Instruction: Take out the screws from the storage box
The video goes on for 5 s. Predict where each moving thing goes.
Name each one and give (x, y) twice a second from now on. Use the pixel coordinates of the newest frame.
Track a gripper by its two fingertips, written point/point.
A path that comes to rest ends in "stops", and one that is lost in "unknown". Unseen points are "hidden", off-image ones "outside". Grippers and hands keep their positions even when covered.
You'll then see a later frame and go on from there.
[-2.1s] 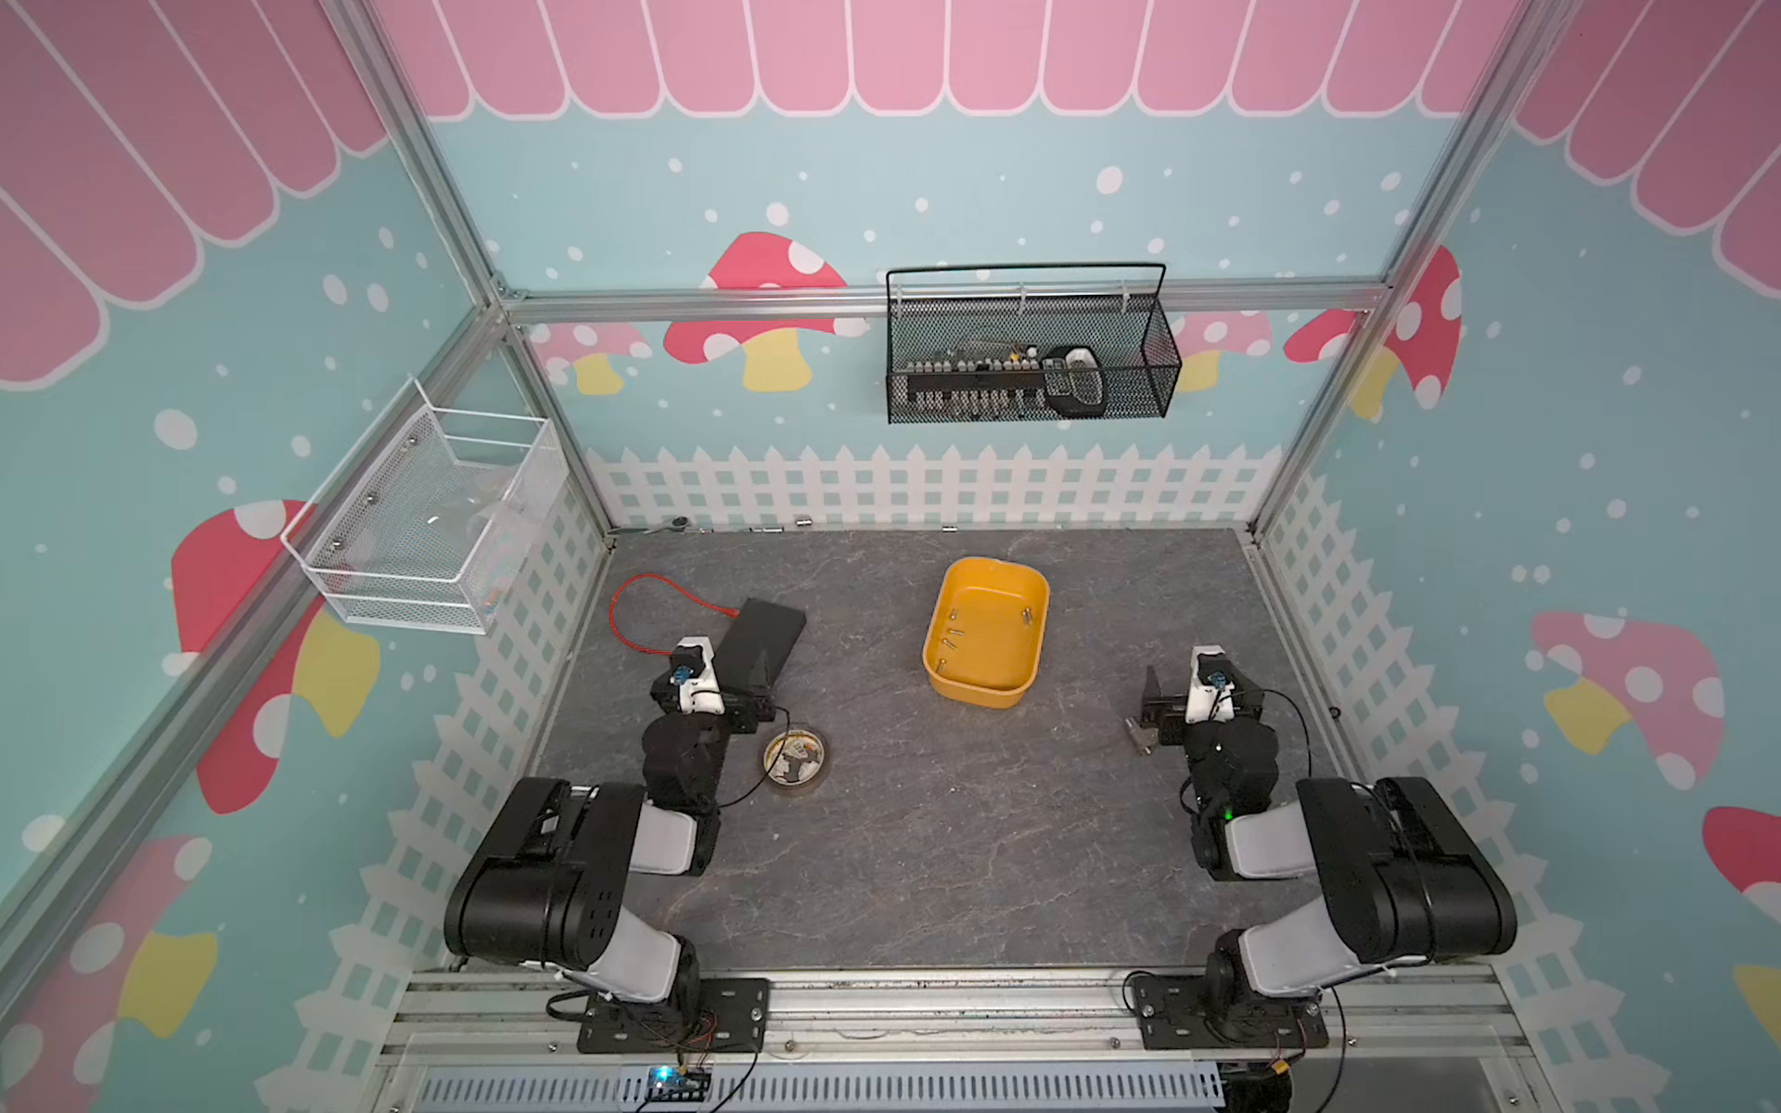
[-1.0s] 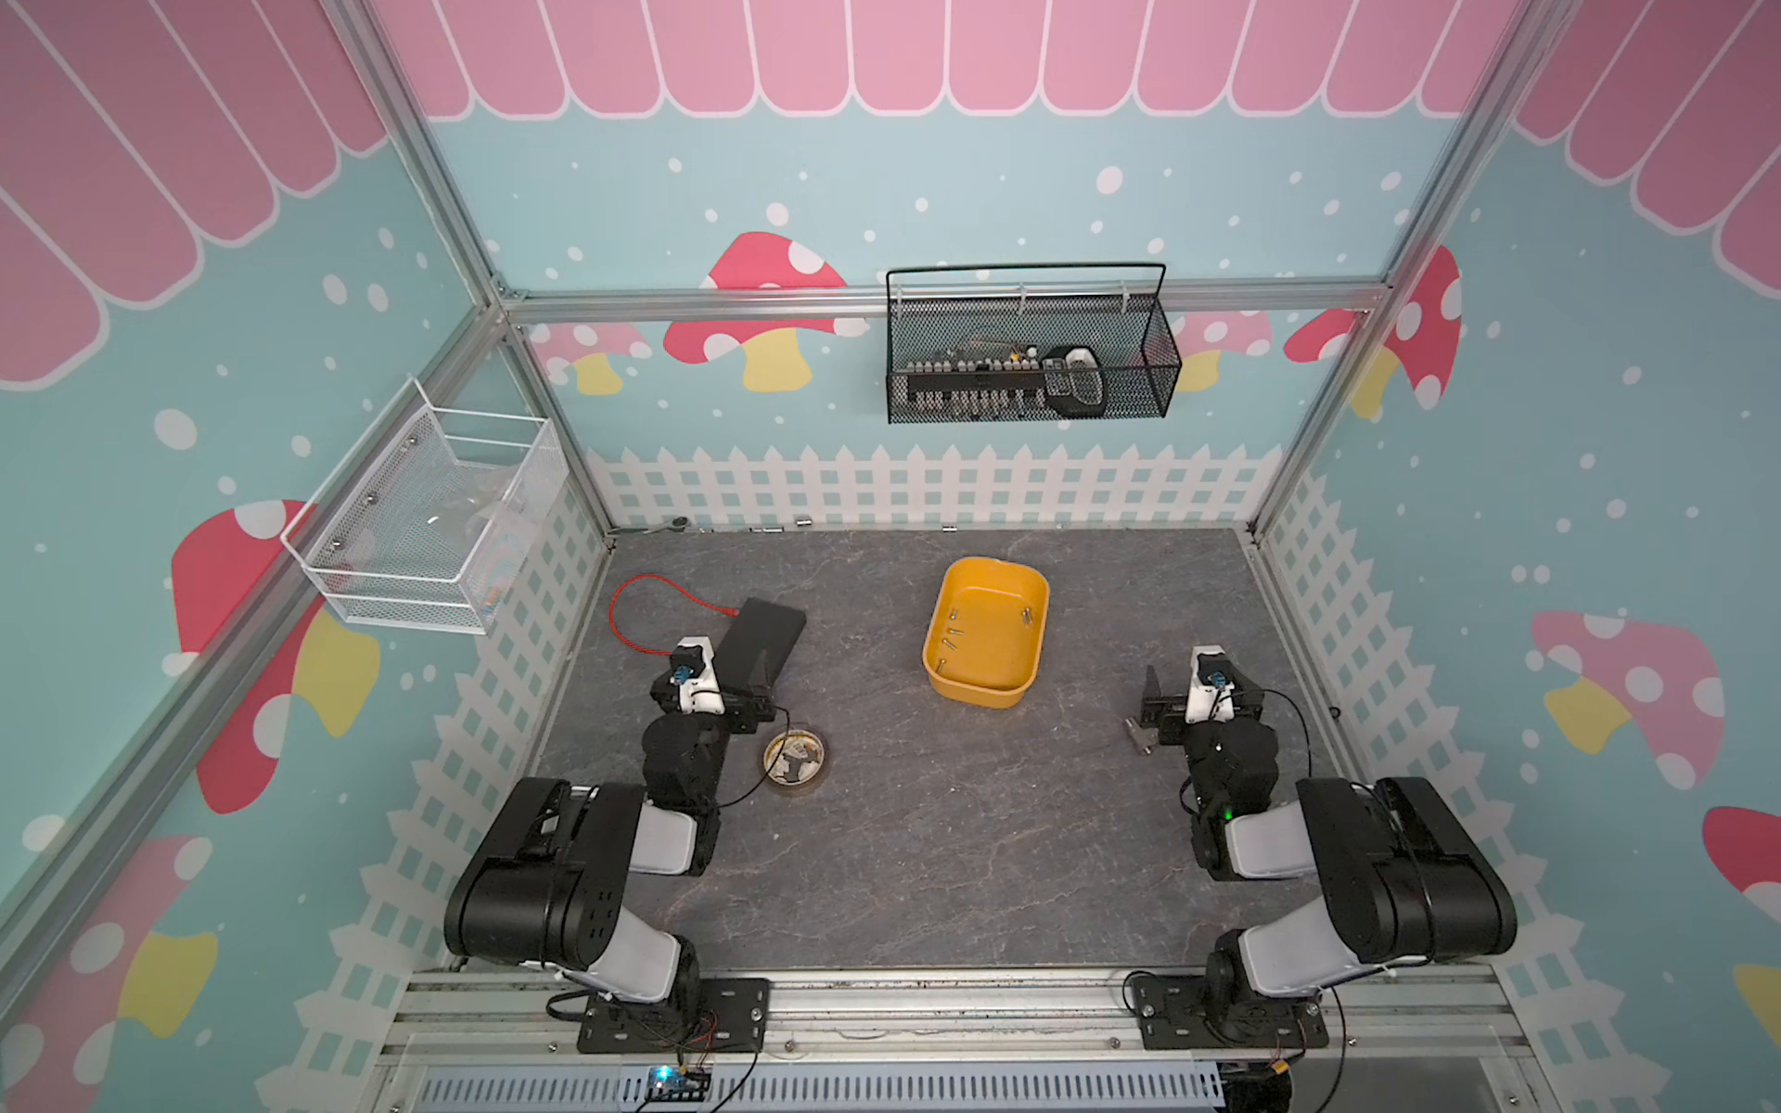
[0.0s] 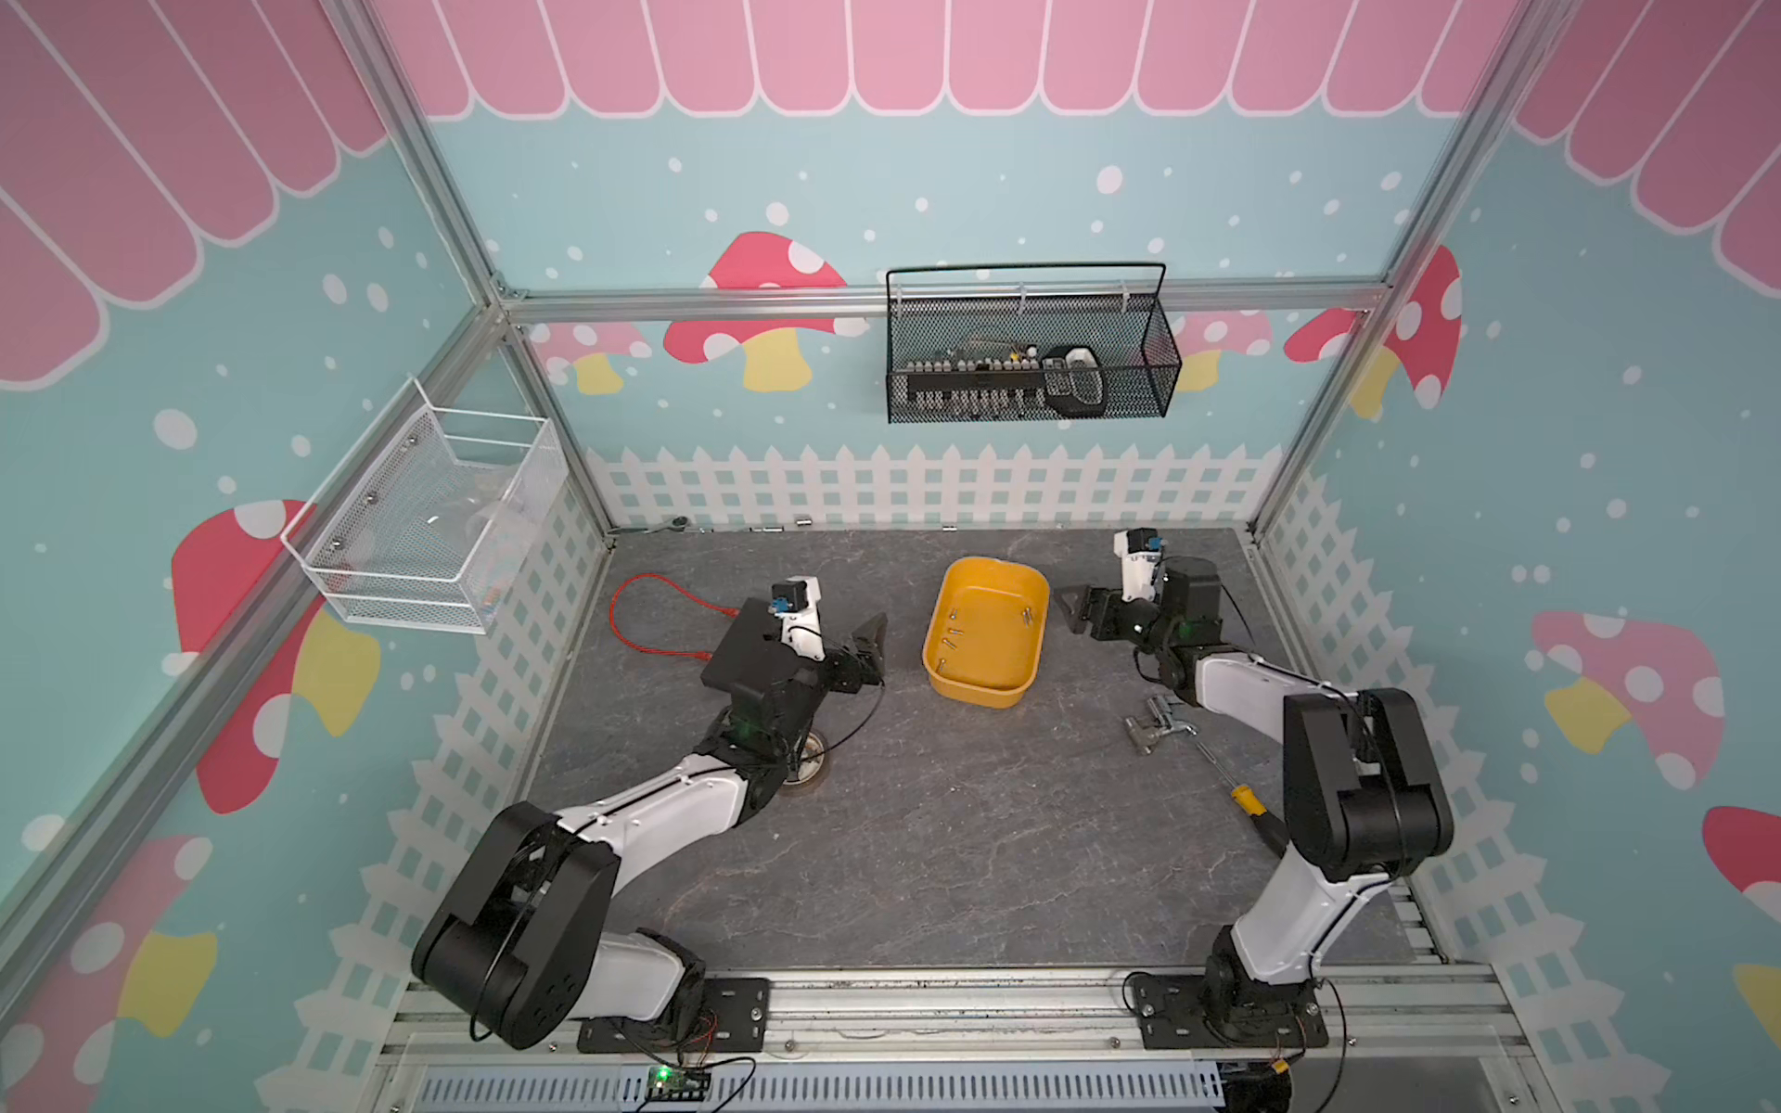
yellow storage box: (985, 632) (985, 632) (988, 635) (993, 649) (993, 685) (1003, 753) (995, 785) (994, 809) stops
small silver screw: (952, 623) (952, 623) (971, 629) (1001, 657) (999, 740) (1023, 773) (1007, 758) (991, 759) (985, 760) hidden hidden
small silver screw: (949, 643) (949, 643) (952, 650) (964, 679) (988, 743) (1010, 775) (992, 765) (967, 775) (957, 779) (957, 779) hidden
robot's left gripper: (821, 614)/(883, 618) (862, 636)/(914, 636) (876, 637)/(920, 637) (911, 651)/(953, 654) (914, 656)/(953, 658) (912, 661)/(950, 662) (904, 724)/(939, 724) (918, 740)/(939, 740) (920, 700)/(946, 700) (880, 731)/(906, 729) (878, 743)/(903, 739)
robot's right gripper: (1056, 591)/(1099, 591) (1014, 614)/(1047, 616) (1023, 618)/(1028, 618) (1043, 612)/(1048, 611) (1034, 645)/(1040, 645) (1041, 729)/(1047, 729) (1028, 765)/(1039, 765) (1031, 746)/(1046, 747) (979, 752)/(993, 751) (959, 771)/(971, 769) (955, 779)/(968, 776)

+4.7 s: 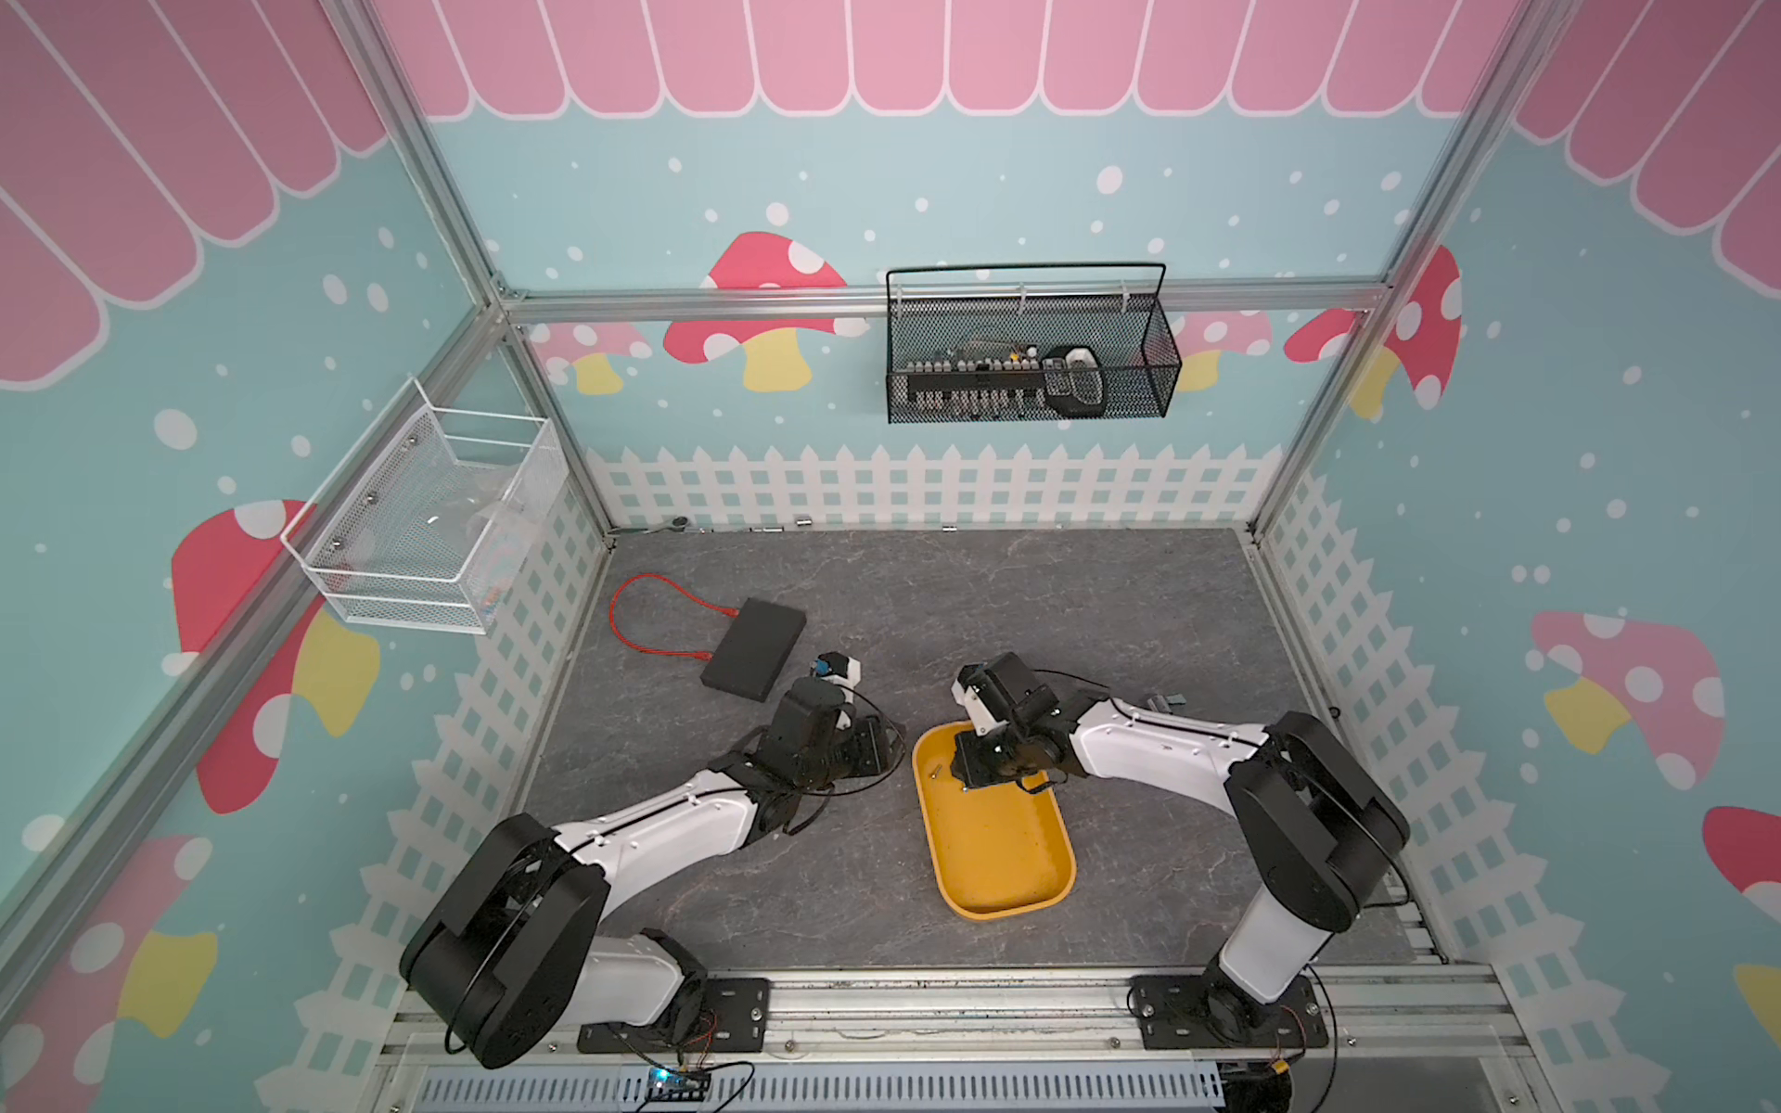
robot's left gripper: (879, 736)/(904, 733) (878, 746)/(903, 742) (878, 749)/(903, 745) (884, 753)/(908, 749) (911, 748)/(929, 747) (981, 752)/(998, 755) (982, 761)/(1007, 769) (1011, 737)/(1026, 742) (1003, 763)/(1016, 767) stops
robot's right gripper: (953, 770)/(965, 768) (954, 782)/(967, 779) (953, 782)/(965, 778) (957, 777)/(960, 776) (968, 763)/(970, 762) (1042, 736)/(1045, 736) (1063, 725)/(1068, 724) stops

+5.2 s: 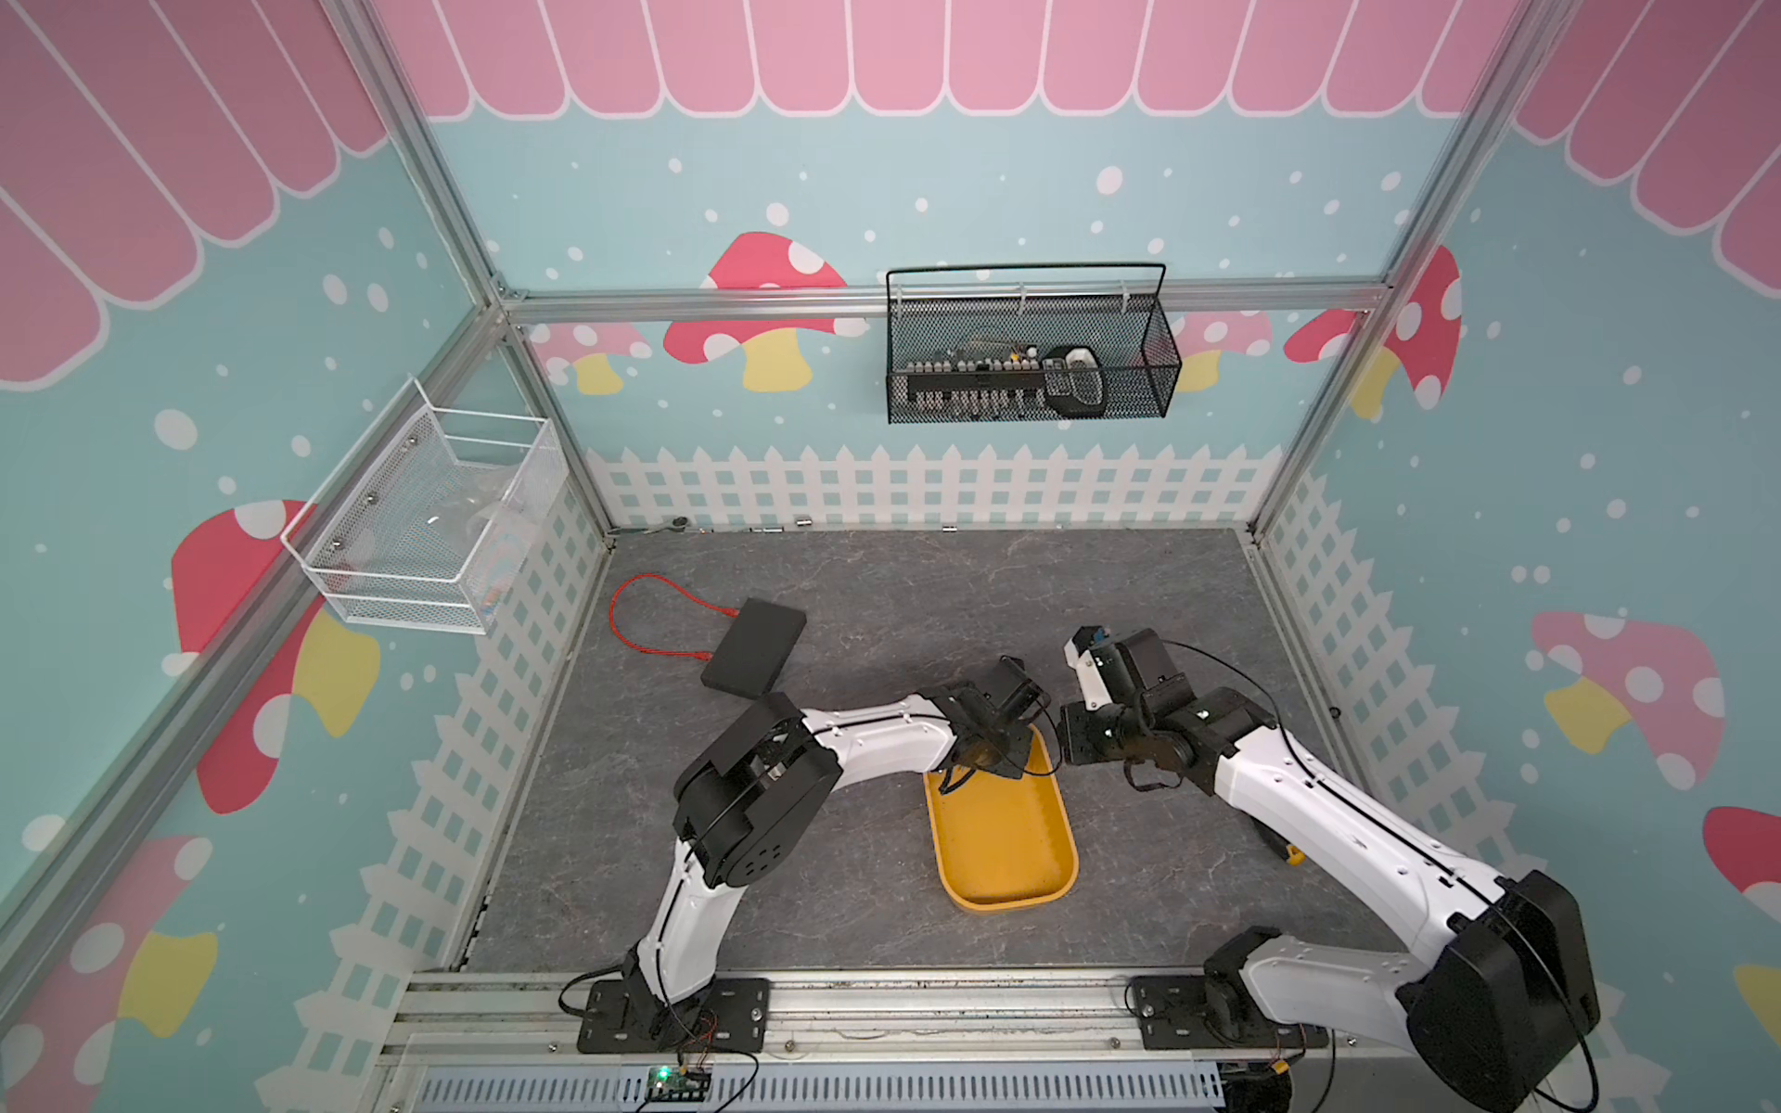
robot's left gripper: (998, 749)/(1015, 754) (1000, 751)/(1014, 755) (1004, 755)/(1015, 759) (1012, 759)/(1014, 759) (969, 684)/(972, 684) (871, 771)/(873, 771) (878, 787)/(881, 787) (878, 789)/(894, 789) stops
robot's right gripper: (1059, 731)/(1067, 730) (1058, 733)/(1066, 732) (1057, 732)/(1066, 732) (1060, 727)/(1068, 726) (1039, 713)/(1044, 711) (977, 767)/(986, 765) (959, 765)/(974, 762) stops

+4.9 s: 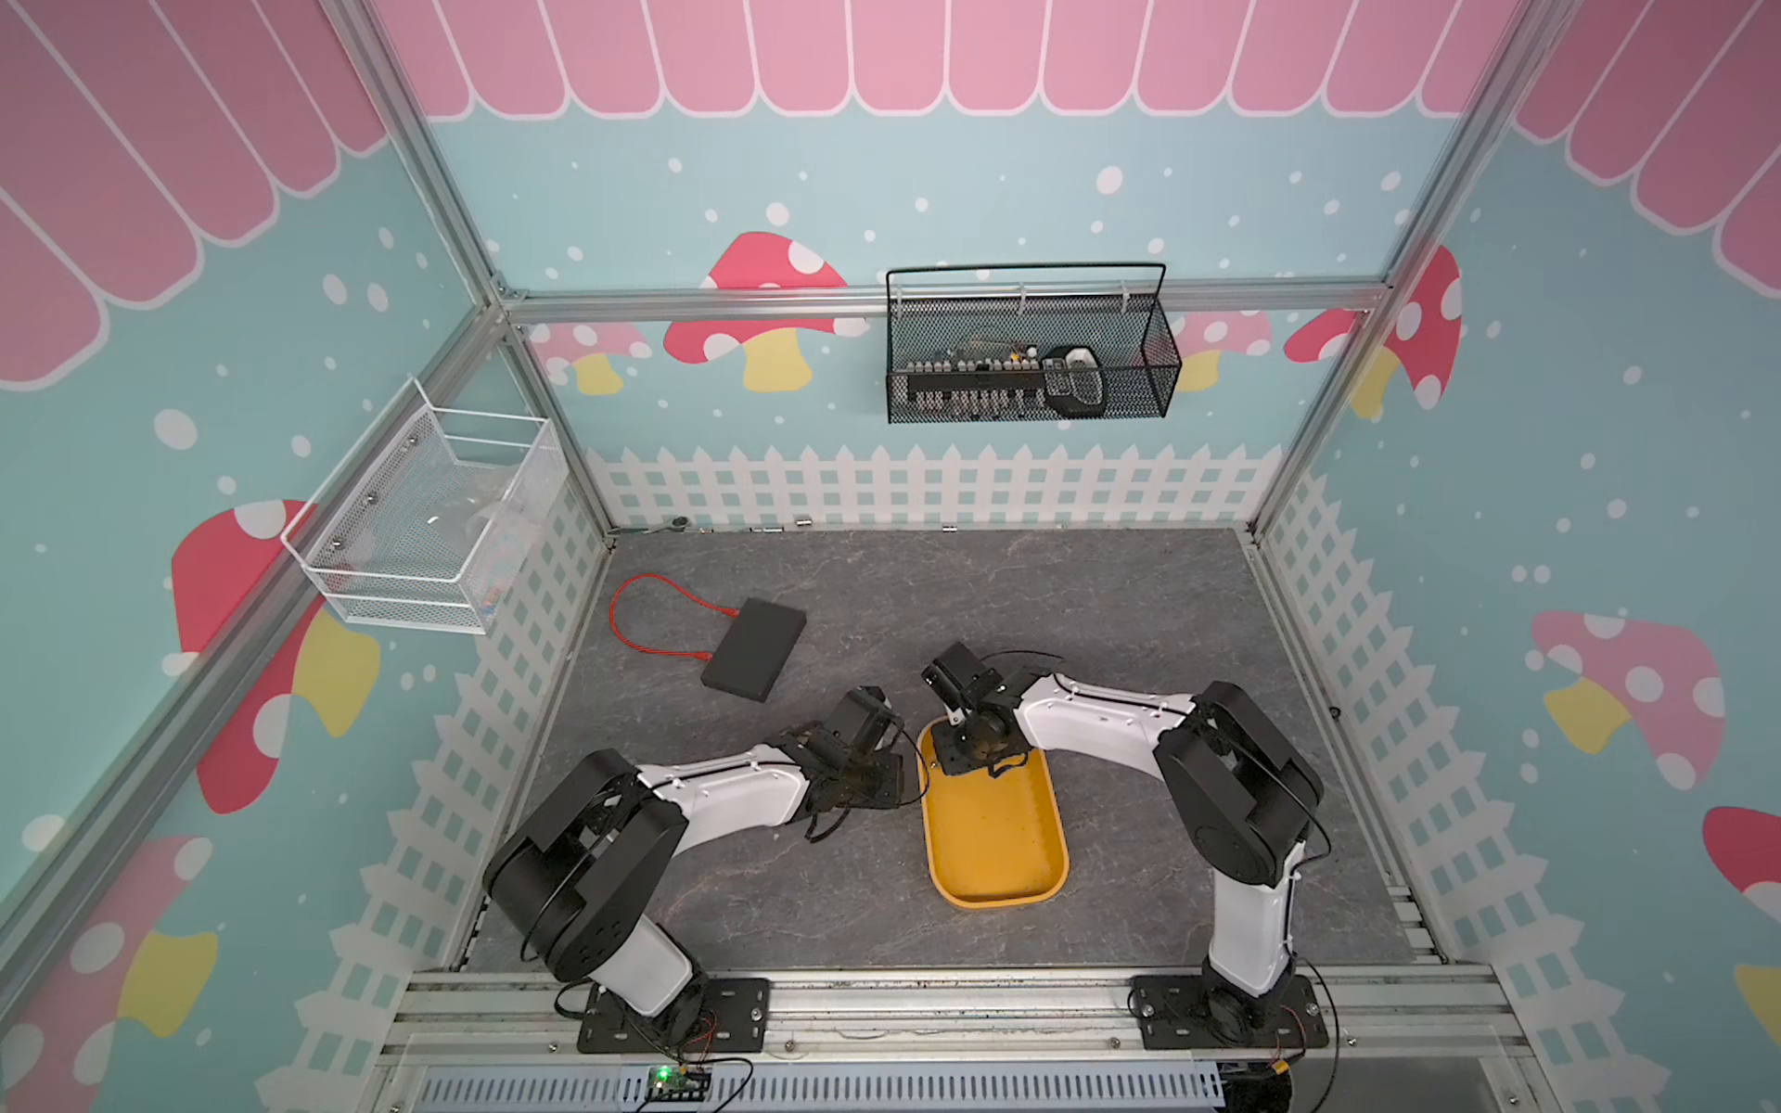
robot's left gripper: (886, 784)/(901, 785) (887, 786)/(902, 786) (904, 740)/(927, 741) (981, 753)/(999, 760) (966, 755)/(988, 763) (967, 757)/(978, 761) (964, 760)/(976, 765) (973, 762)/(974, 762) (976, 707)/(977, 707) (876, 747)/(877, 748) (874, 765)/(878, 765)
robot's right gripper: (952, 758)/(964, 754) (956, 757)/(960, 755) (960, 740)/(964, 739) (1056, 726)/(1060, 726) (1074, 781)/(1078, 781) (1063, 791)/(1076, 791) (1059, 782)/(1073, 781) (1057, 737)/(1072, 737) (1028, 702)/(1039, 700) (947, 760)/(961, 758) (936, 759)/(952, 756)

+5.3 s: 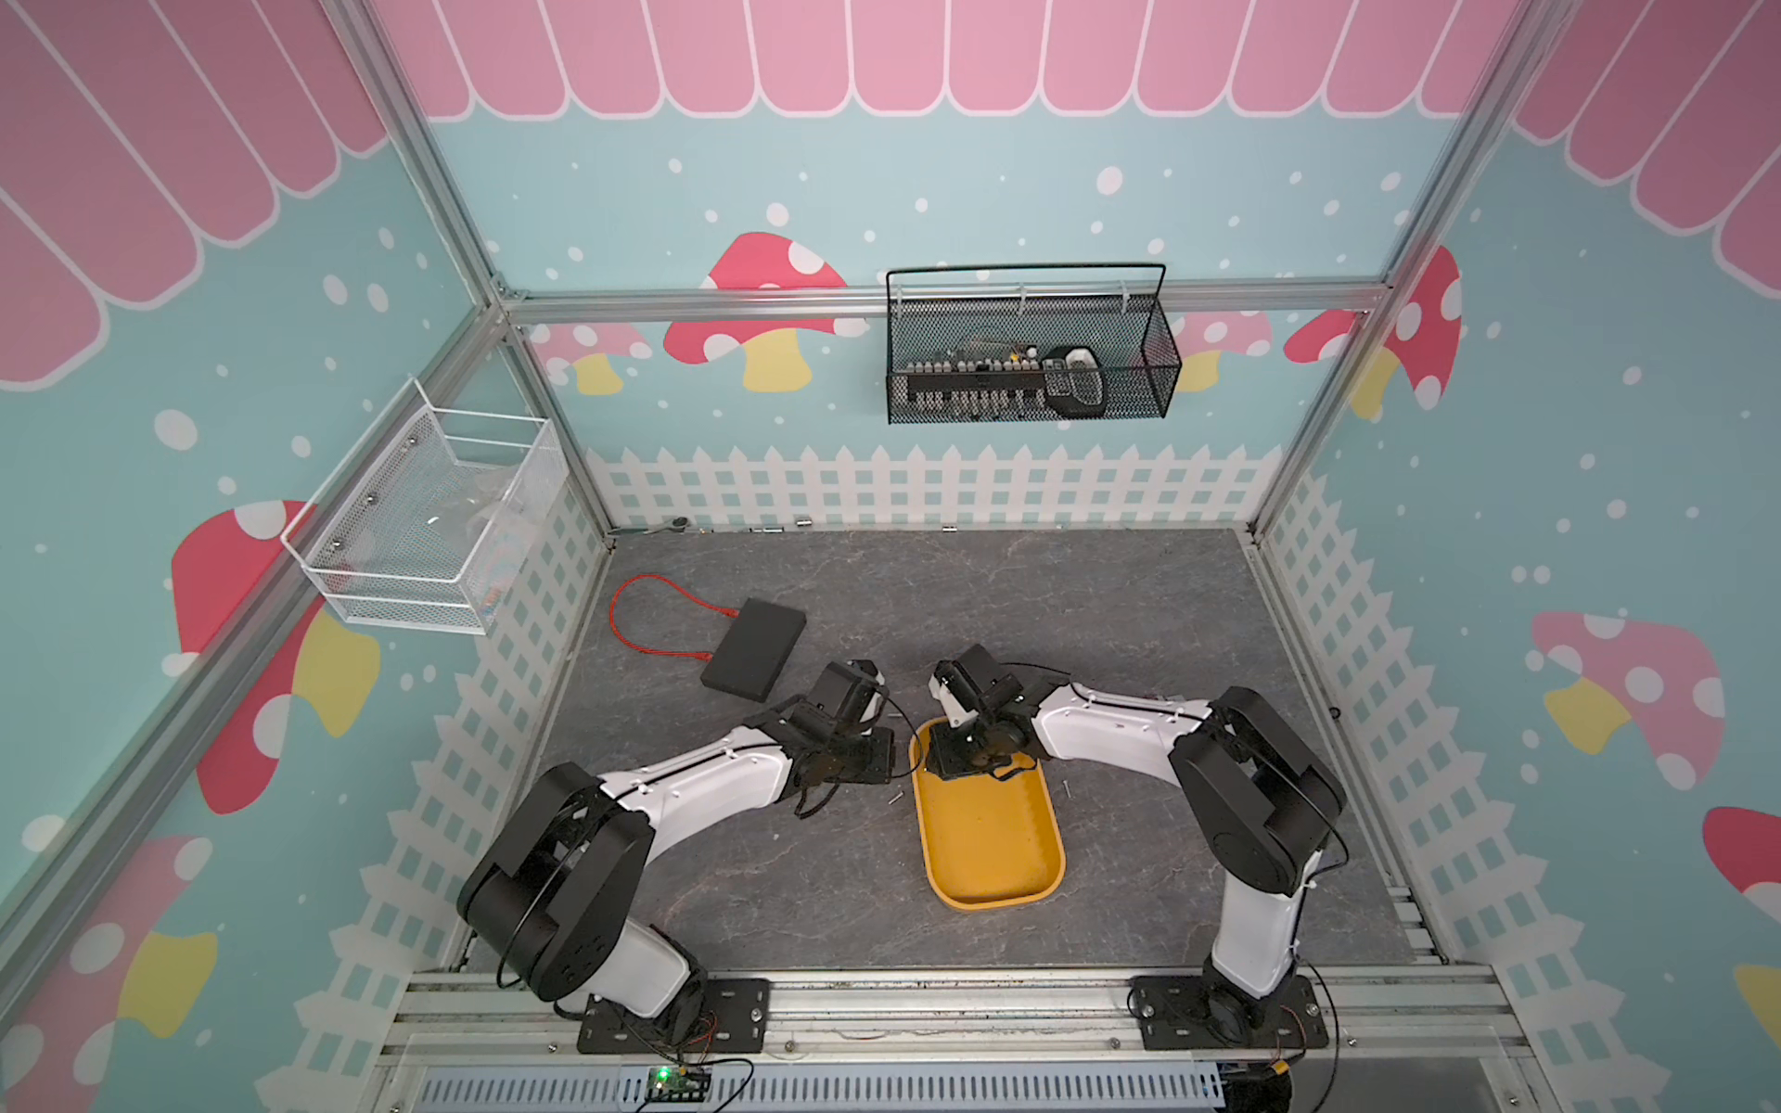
robot's left gripper: (884, 758)/(892, 759) (893, 762)/(900, 763) (897, 768)/(903, 768) (898, 769)/(903, 770) (898, 771)/(904, 771) (899, 772)/(904, 772) (900, 773)/(905, 774) (908, 741)/(916, 742) (943, 731)/(949, 731) (997, 772)/(1004, 774) (983, 765)/(998, 770)
robot's right gripper: (928, 764)/(946, 761) (920, 753)/(936, 751) (913, 755)/(929, 752) (914, 758)/(930, 753) (914, 760)/(931, 754) (915, 761)/(928, 757) (916, 761)/(920, 759) (934, 760)/(936, 759) (986, 724)/(988, 723) (1073, 754)/(1076, 754) (1069, 755)/(1075, 755)

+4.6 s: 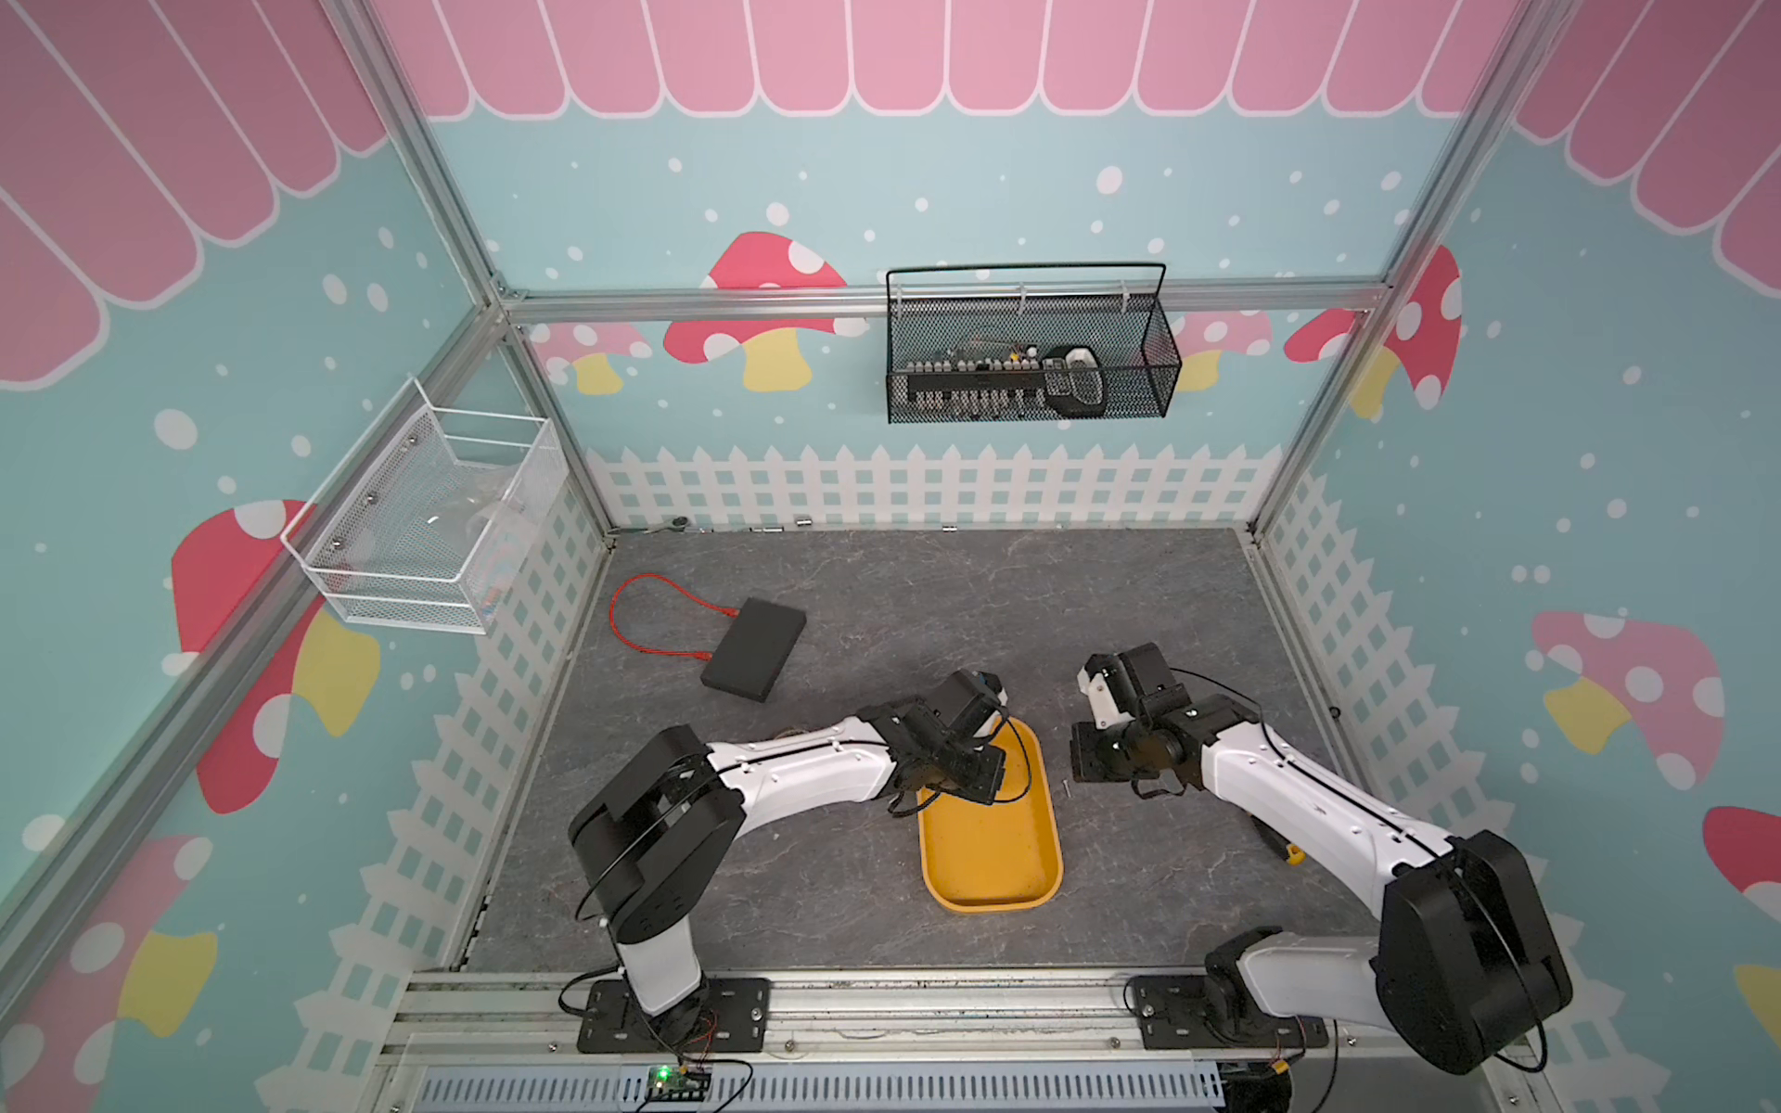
robot's left gripper: (991, 778)/(999, 780) (984, 757)/(999, 762) (979, 761)/(996, 767) (986, 761)/(1000, 766) (996, 760)/(1003, 763) (1000, 764)/(1001, 765) (982, 716)/(983, 716) (878, 752)/(880, 752) (874, 784)/(876, 784) (873, 765)/(892, 767) (985, 714)/(1001, 722)
robot's right gripper: (1074, 760)/(1077, 760) (1068, 754)/(1075, 754) (1063, 751)/(1072, 751) (1060, 747)/(1070, 747) (1057, 735)/(1069, 734) (1055, 723)/(1068, 723) (1047, 723)/(1055, 722) (985, 752)/(994, 749) (989, 744)/(1001, 741) (995, 737)/(1009, 733) (1049, 715)/(1065, 714)

